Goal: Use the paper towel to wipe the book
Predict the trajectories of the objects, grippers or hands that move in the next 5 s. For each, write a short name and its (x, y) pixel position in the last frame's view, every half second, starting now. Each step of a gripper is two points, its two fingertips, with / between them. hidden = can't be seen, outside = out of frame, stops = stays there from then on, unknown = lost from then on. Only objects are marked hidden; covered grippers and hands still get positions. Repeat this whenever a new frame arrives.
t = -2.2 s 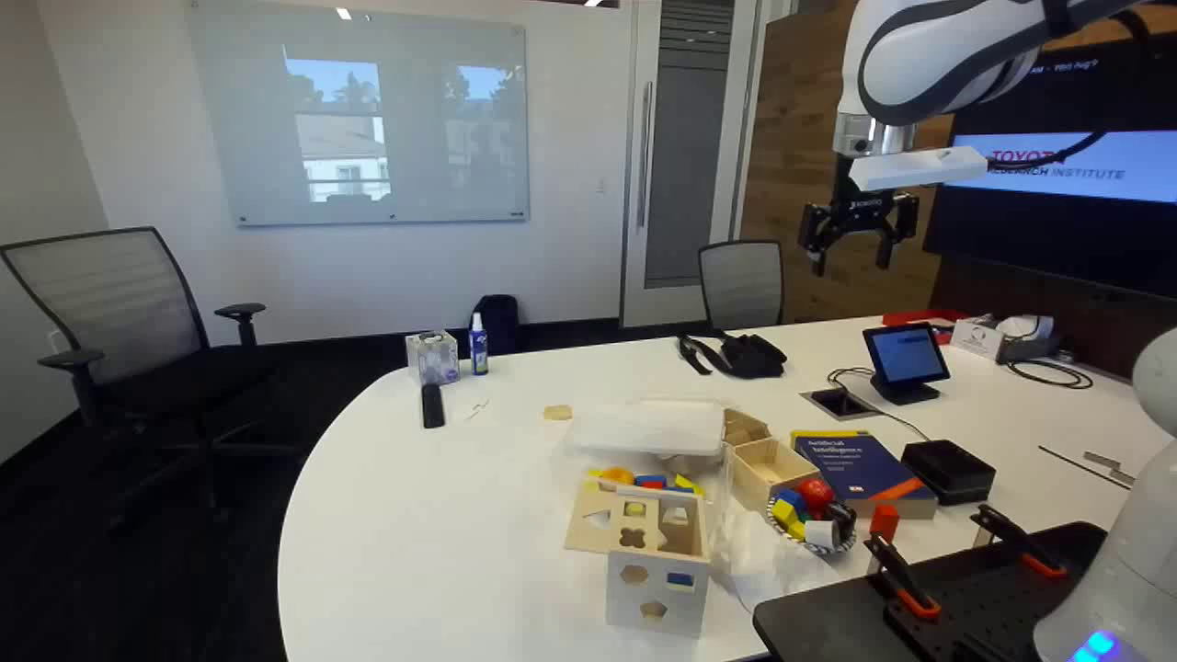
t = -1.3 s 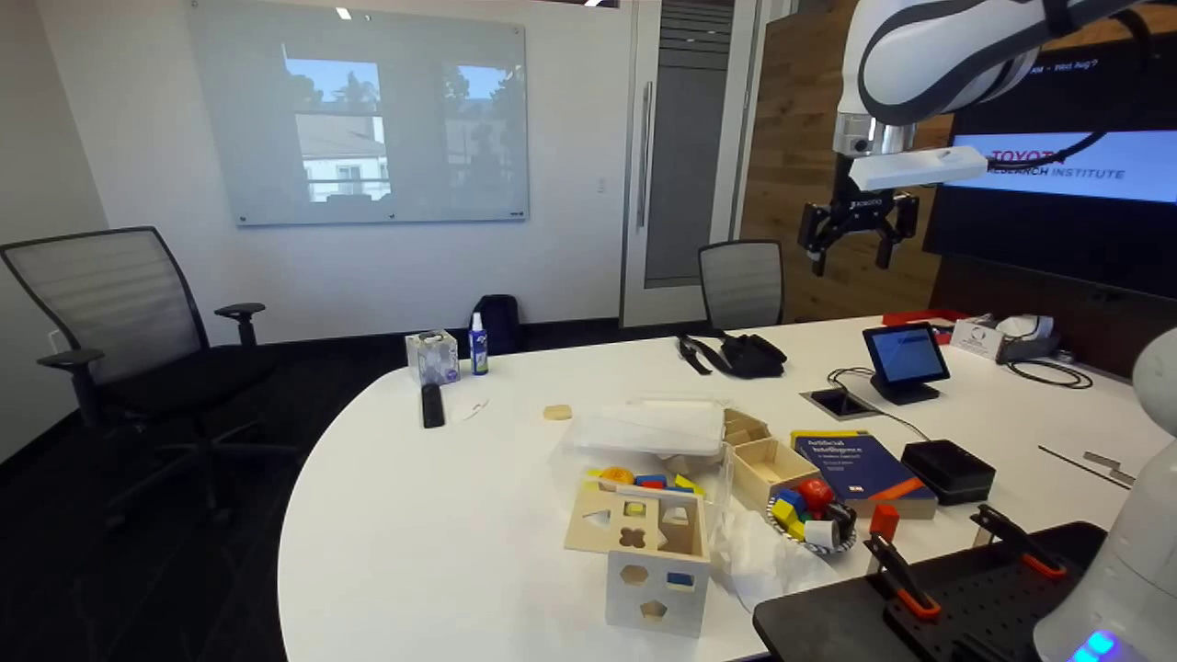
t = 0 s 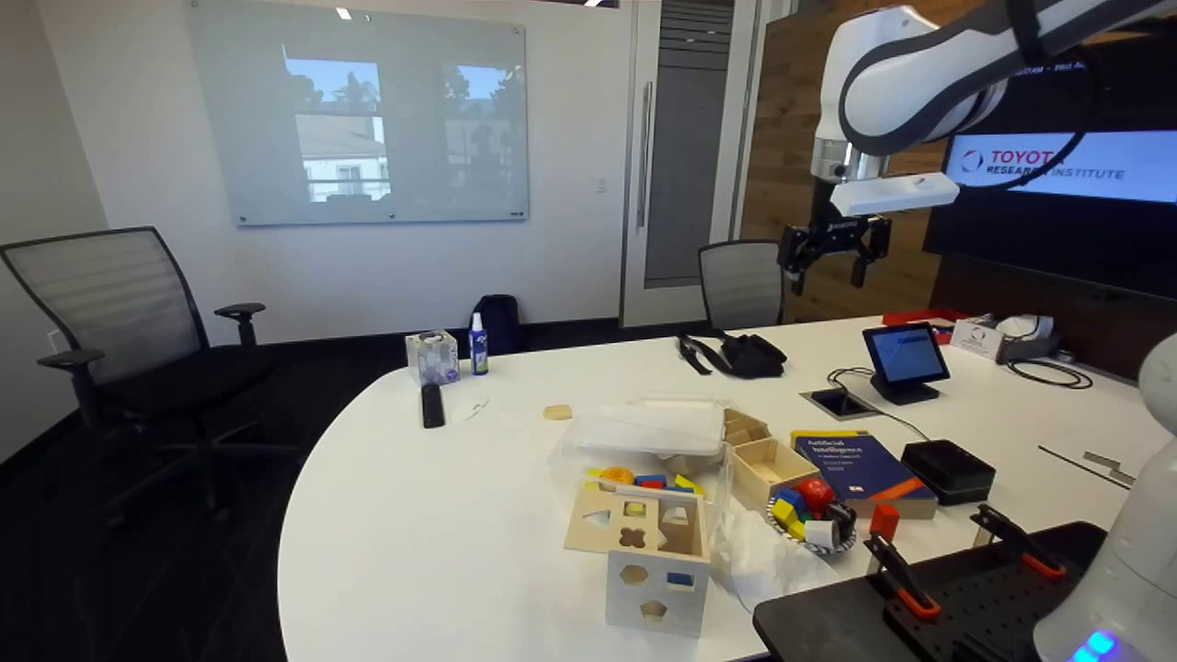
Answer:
gripper: (851, 284)/(797, 292) (808, 354)/(763, 364) (796, 421)/(756, 433) (798, 468)/(762, 485) (806, 494)/(775, 517) (785, 514)/(757, 539) (781, 528)/(755, 556) (776, 541)/(752, 570) (765, 559)/(754, 573) (759, 564)/(758, 565) (760, 561)/(759, 562)

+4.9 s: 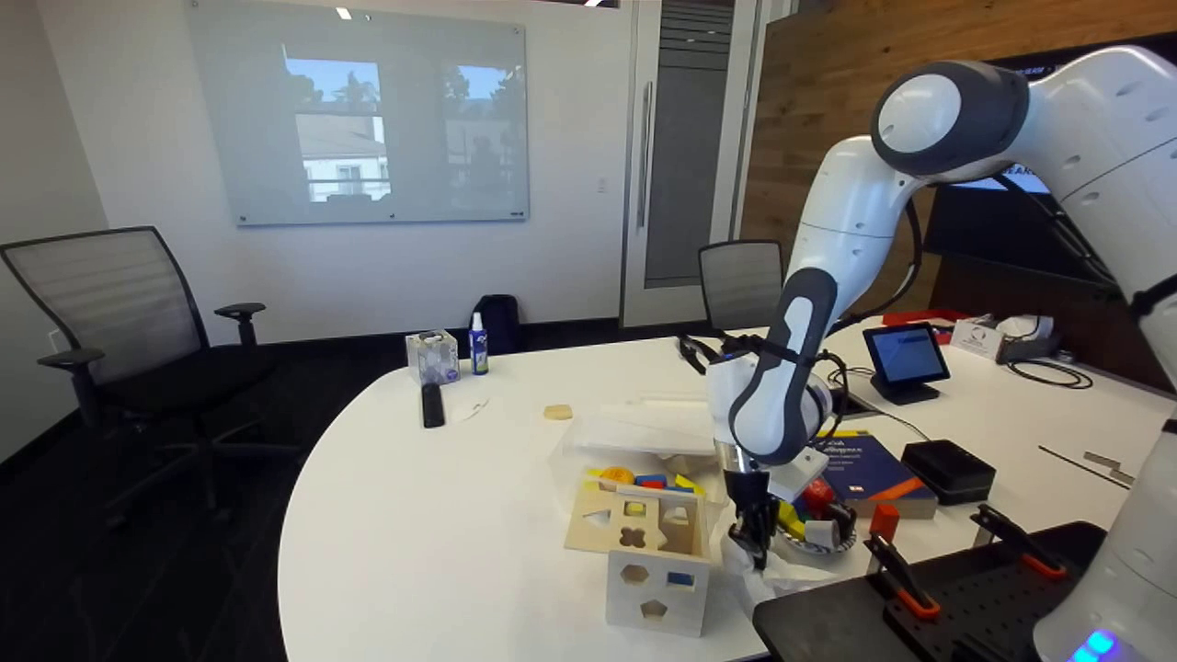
white paper towel: (765, 563) (767, 523) (802, 467) (846, 429) (867, 420) (871, 424) (860, 435) (847, 445) (834, 446) (843, 452) (875, 463)
gripper: (762, 566)/(761, 566) (754, 522)/(753, 523) (792, 459)/(791, 459) (849, 417)/(847, 417) (871, 417)/(870, 417) (872, 418)/(870, 418) (854, 428)/(853, 428) (841, 440)/(840, 440) (817, 440)/(816, 440) (829, 447)/(828, 447) (874, 461)/(873, 461)

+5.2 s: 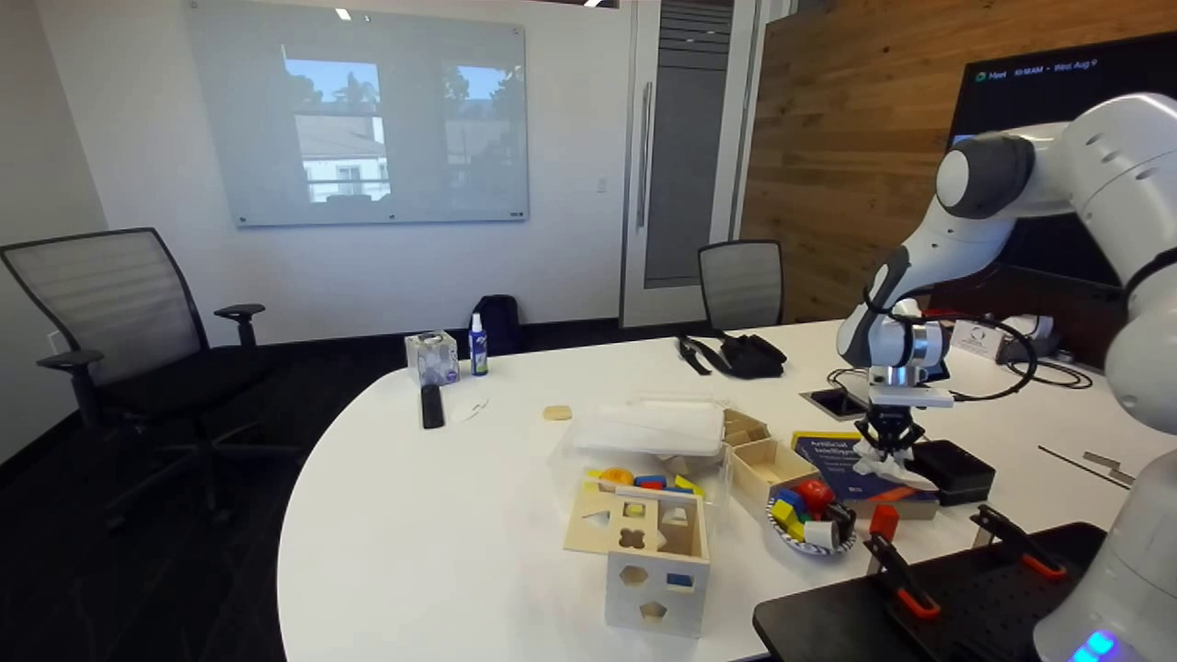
white paper towel: (888, 467) (871, 465) (839, 462) (839, 463) (875, 480) (905, 483) (877, 480) (851, 479) (876, 483) (892, 466) (871, 457)
gripper: (888, 465)/(886, 465) (868, 464)/(866, 464) (835, 460)/(833, 460) (834, 463)/(832, 463) (871, 480)/(870, 480) (905, 483)/(903, 483) (874, 477)/(872, 478) (845, 480)/(844, 480) (878, 484)/(876, 484) (892, 459)/(890, 459) (873, 449)/(871, 449)

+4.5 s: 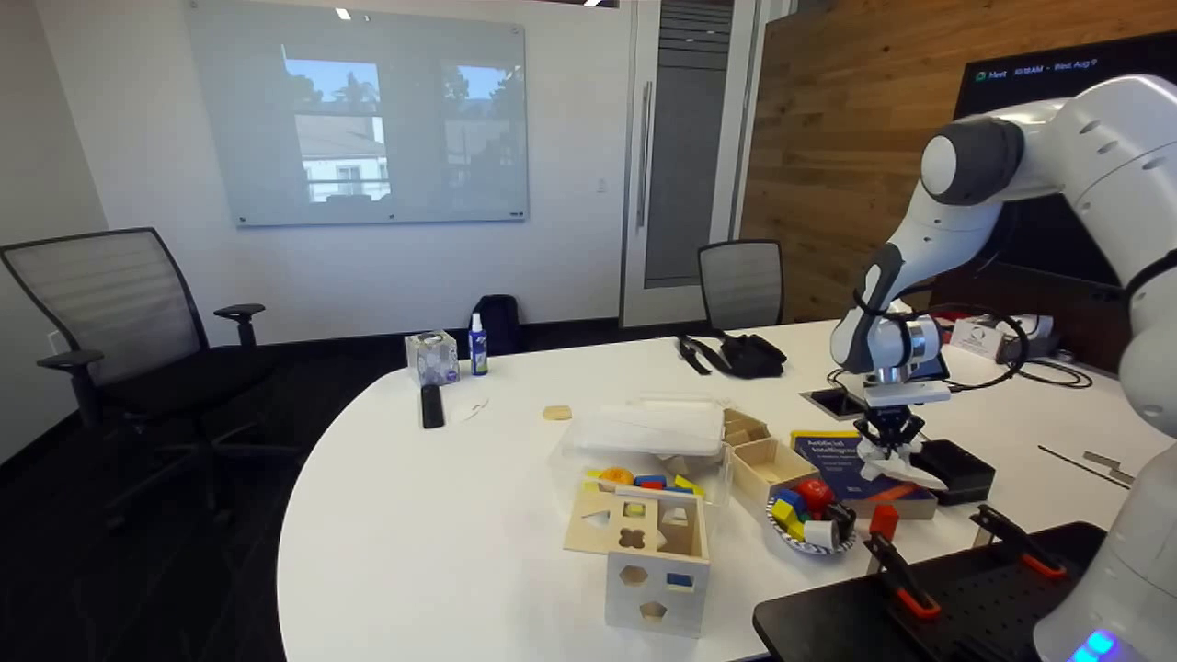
white paper towel: (894, 467) (872, 457) (847, 448) (824, 448) (823, 447) (793, 429) (758, 454) (774, 490) (796, 528) (802, 551) (788, 558)
gripper: (893, 461)/(892, 461) (874, 449)/(872, 449) (845, 438)/(844, 438) (816, 441)/(815, 441) (828, 449)/(826, 449) (791, 425)/(790, 425) (741, 443)/(740, 443) (779, 502)/(777, 502) (792, 525)/(791, 525) (804, 549)/(803, 549) (787, 552)/(785, 553)

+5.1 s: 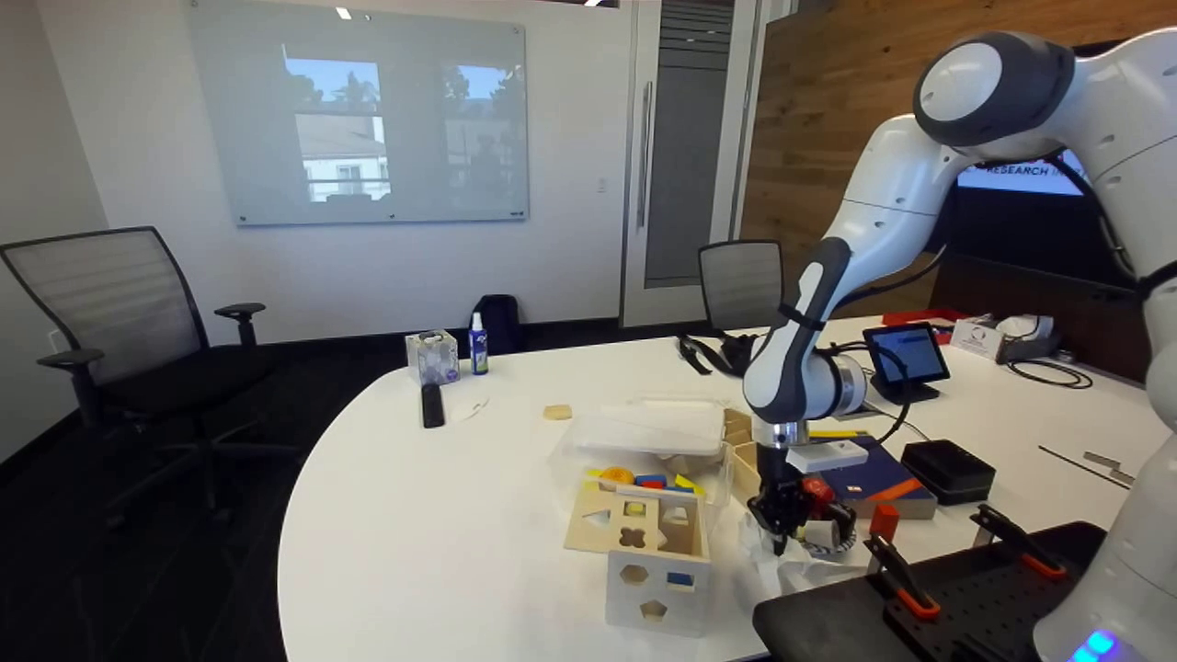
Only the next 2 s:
white paper towel: (785, 559) (766, 568) stops
gripper: (785, 552)/(781, 554) (775, 548)/(751, 556) (779, 540)/(746, 551) (790, 457)/(757, 471) (780, 380)/(747, 394)

